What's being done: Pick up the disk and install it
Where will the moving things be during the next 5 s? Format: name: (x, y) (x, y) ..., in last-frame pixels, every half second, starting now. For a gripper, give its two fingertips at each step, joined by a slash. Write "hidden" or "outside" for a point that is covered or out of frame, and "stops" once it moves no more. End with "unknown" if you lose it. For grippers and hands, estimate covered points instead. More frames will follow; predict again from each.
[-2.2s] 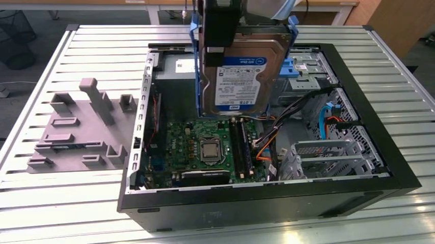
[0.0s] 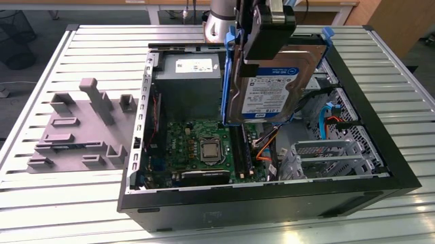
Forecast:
hard disk in blue caddy: (270, 80) (270, 80) (270, 81) (272, 85) (274, 89) (282, 91) (291, 92) (294, 93) (297, 94) (300, 96) (303, 97)
gripper: (244, 58)/(247, 73) (244, 58)/(247, 73) (244, 59)/(248, 74) (245, 63)/(248, 78) (246, 67)/(250, 83) (249, 70)/(253, 86) (265, 70)/(269, 86) (268, 71)/(273, 87) (268, 71)/(273, 87) (268, 71)/(273, 87) (269, 75)/(274, 92)

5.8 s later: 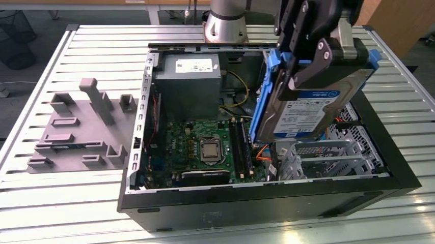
hard disk in blue caddy: (307, 100) (310, 101) (312, 101) (315, 101) (318, 102) (325, 104) (332, 105) (335, 106) stops
gripper: (280, 79)/(286, 96) (288, 80)/(294, 96) (289, 80)/(295, 96) (289, 80)/(295, 96) (290, 80)/(296, 96) (299, 82)/(306, 98) (309, 84)/(316, 100) (311, 85)/(319, 101) stops

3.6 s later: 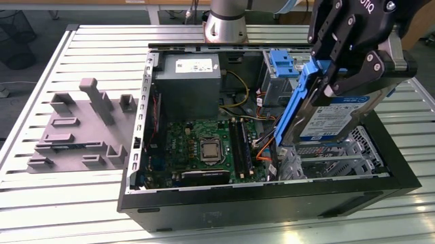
hard disk in blue caddy: (336, 106) (336, 106) (336, 106) (339, 106) (344, 107) (349, 109) (354, 111) (358, 114) stops
gripper: (311, 85)/(319, 101) (312, 85)/(319, 101) (312, 85)/(319, 101) (314, 85)/(322, 101) (319, 86)/(327, 102) (324, 88)/(332, 104) (330, 91)/(338, 107) (334, 94)/(342, 109) stops

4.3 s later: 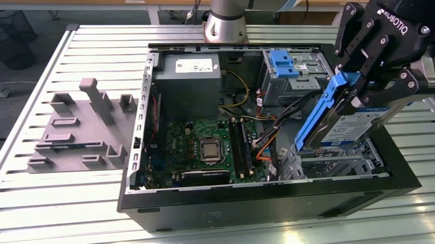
hard disk in blue caddy: (358, 115) (358, 116) (358, 117) (358, 118) (358, 119) (357, 121) (355, 122) (353, 124) (351, 125) (340, 137) (322, 156)
gripper: (335, 94)/(344, 110) (335, 94)/(344, 110) (335, 95)/(343, 111) (337, 97)/(345, 113) (336, 99)/(344, 115) (336, 101)/(344, 117) (335, 103)/(342, 119) (333, 106)/(340, 122) stops

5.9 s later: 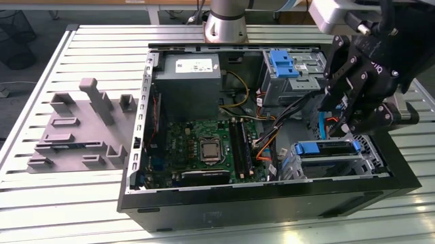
gripper: (326, 110)/(336, 133) (324, 116)/(332, 135) (325, 124)/(328, 130) (326, 127)/(326, 128) (324, 131)/(324, 131) (321, 134)/(321, 134) (319, 137)/(319, 137) (318, 138)/(318, 138) (318, 138)/(318, 138) (318, 138)/(318, 138) (322, 137)/(322, 138)

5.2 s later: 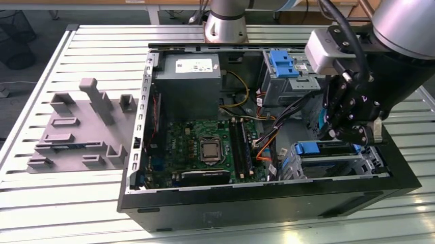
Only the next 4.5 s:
gripper: (325, 137)/(325, 137) (334, 134)/(334, 135) (338, 131)/(338, 131) (339, 129)/(339, 129) (342, 126)/(342, 127) (342, 125)/(343, 125) (343, 123)/(344, 126) (341, 122)/(344, 129) stops

